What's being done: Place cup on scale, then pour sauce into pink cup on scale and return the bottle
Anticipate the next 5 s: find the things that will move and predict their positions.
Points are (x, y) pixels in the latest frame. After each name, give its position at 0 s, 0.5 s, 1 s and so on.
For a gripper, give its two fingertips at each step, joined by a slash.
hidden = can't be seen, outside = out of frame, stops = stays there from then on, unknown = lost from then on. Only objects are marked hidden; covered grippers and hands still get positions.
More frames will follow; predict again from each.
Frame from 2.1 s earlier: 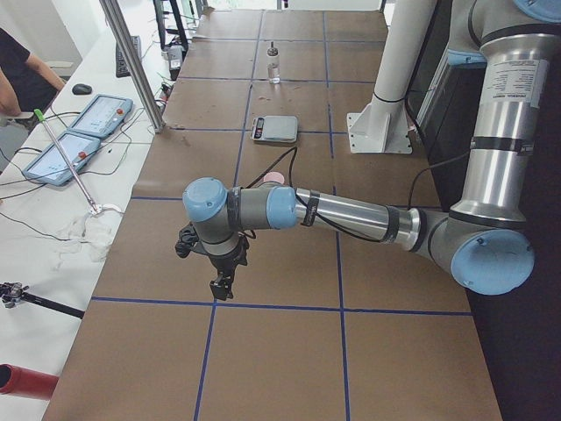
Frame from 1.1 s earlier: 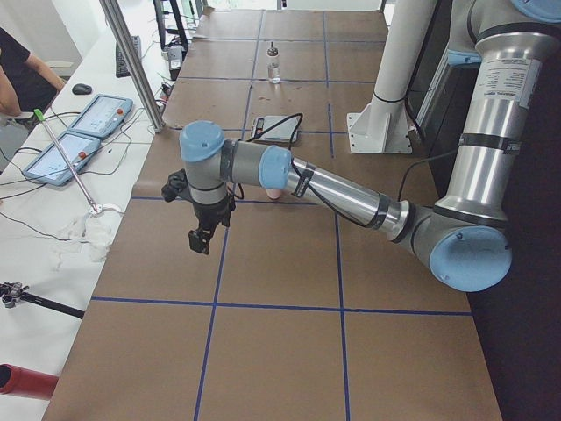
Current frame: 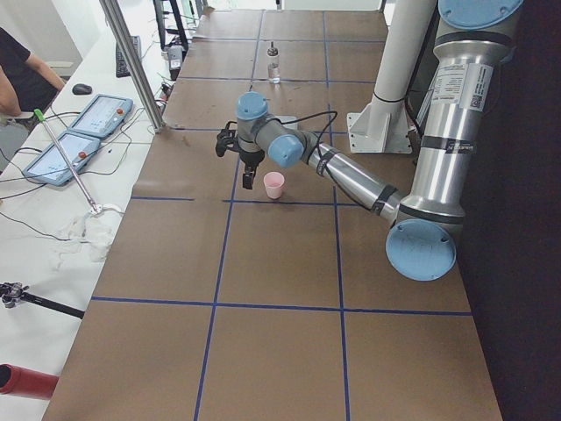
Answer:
pink cup: (273, 185) (273, 185) (273, 185) (273, 185) (273, 184) (274, 173) (274, 152) (274, 131) (274, 111) (276, 113) (278, 116)
robot's left gripper: (251, 189)/(256, 168) (267, 195)/(268, 175) (270, 197)/(271, 178) (272, 199)/(273, 182) (273, 194)/(273, 189) (273, 180)/(273, 180) (269, 136)/(269, 135) (275, 115)/(275, 114) (277, 114)/(277, 114) (280, 118)/(280, 117) (281, 121)/(280, 118)

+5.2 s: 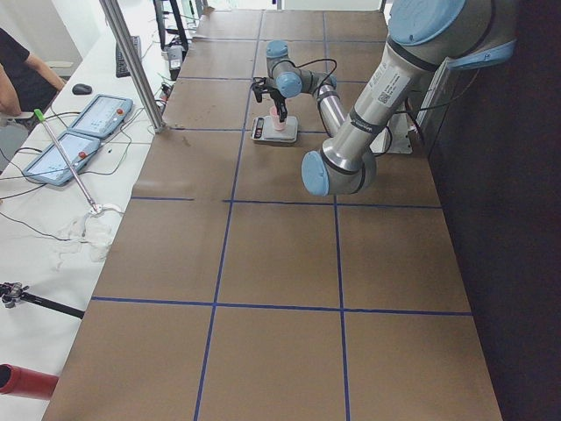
robot's left gripper: (282, 121)/(279, 111) (275, 110)/(273, 94) (257, 119)/(258, 102) (237, 133)/(243, 116) (225, 151)/(235, 134) (217, 175)/(233, 159) (215, 193)/(234, 177) (207, 217)/(228, 201) (202, 224)/(223, 207) stops
robot's right gripper: (274, 2)/outside outside outside (294, 23)/(297, 17) (294, 39)/(295, 33) (290, 48)/(290, 41) (285, 55)/(284, 47) (279, 60)/(278, 49) (276, 64)/(275, 53) (275, 67)/(274, 55) (274, 70)/(273, 58)

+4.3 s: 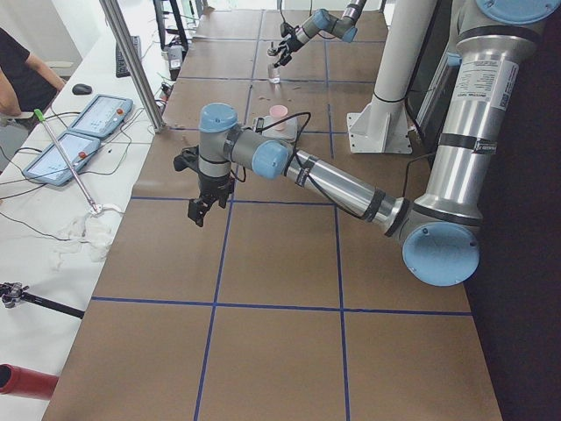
clear sauce bottle: (273, 65) (273, 65) (273, 65) (273, 65) (273, 65) (272, 63) (267, 58) (262, 53) (257, 50) (254, 54) (257, 61)
robot's left gripper: (200, 225)/(221, 208) (199, 225)/(221, 208) (198, 224)/(219, 207) (195, 221)/(217, 204) (194, 219)/(215, 203) (193, 218)/(215, 202) (193, 217)/(215, 201) (194, 218)/(215, 202) (195, 223)/(217, 206) (194, 249)/(215, 228) (204, 288)/(224, 263)
robot's right gripper: (275, 66)/(274, 54) (275, 68)/(273, 57) (274, 71)/(273, 59) (273, 72)/(272, 60) (273, 73)/(272, 61) (273, 72)/(272, 61) (268, 68)/(268, 60) (263, 61)/(261, 52) (258, 58)/(255, 48) (254, 62)/(250, 50) (254, 64)/(250, 51)

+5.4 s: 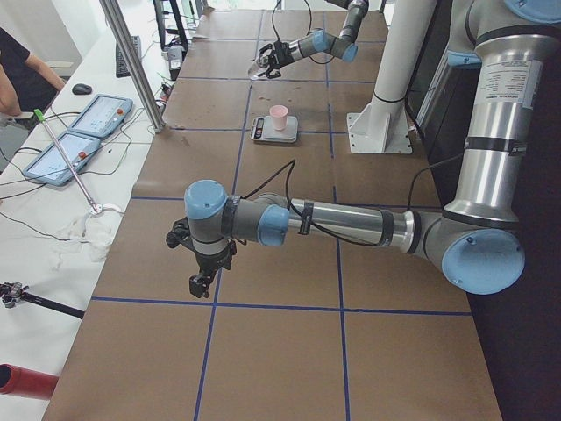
clear sauce bottle: (259, 66) (261, 72) (262, 78) (261, 78) (260, 78) (259, 77) (258, 75) (258, 74) (258, 74) (258, 77) (258, 80)
robot's right gripper: (258, 74)/(254, 60) (263, 85)/(259, 71) (263, 85)/(259, 72) (261, 87)/(258, 74) (260, 83)/(257, 72) (258, 81)/(255, 71) (257, 79)/(255, 70) (257, 75)/(254, 68) (257, 75)/(254, 67) (257, 81)/(255, 71) (258, 87)/(255, 74)

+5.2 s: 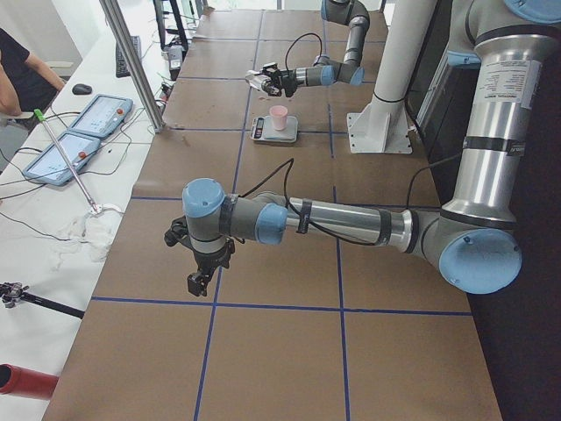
clear sauce bottle: (259, 82) (260, 73) (261, 68) (261, 65) (261, 61) (264, 59) (269, 60) (273, 62) (275, 63) stops
robot's left gripper: (204, 293)/(225, 268) (203, 292)/(224, 267) (202, 288)/(223, 264) (203, 285)/(224, 261) (203, 285)/(224, 261) stops
robot's right gripper: (259, 89)/(256, 75) (260, 87)/(257, 72) (258, 74)/(255, 60) (251, 60)/(251, 49) (255, 63)/(258, 56) (261, 64)/(265, 58) (265, 64)/(270, 57) (270, 67)/(275, 60) stops

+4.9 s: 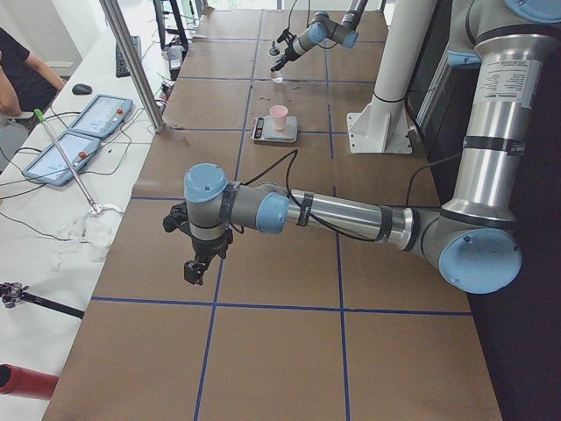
robot's right gripper: (272, 70)/(277, 63) (273, 70)/(277, 64) (273, 70)/(278, 63) (275, 71)/(281, 62) (284, 71)/(290, 60) (300, 66)/(306, 53) (307, 46)/(313, 35) (292, 24)/(295, 14) (273, 5)/outside outside outside

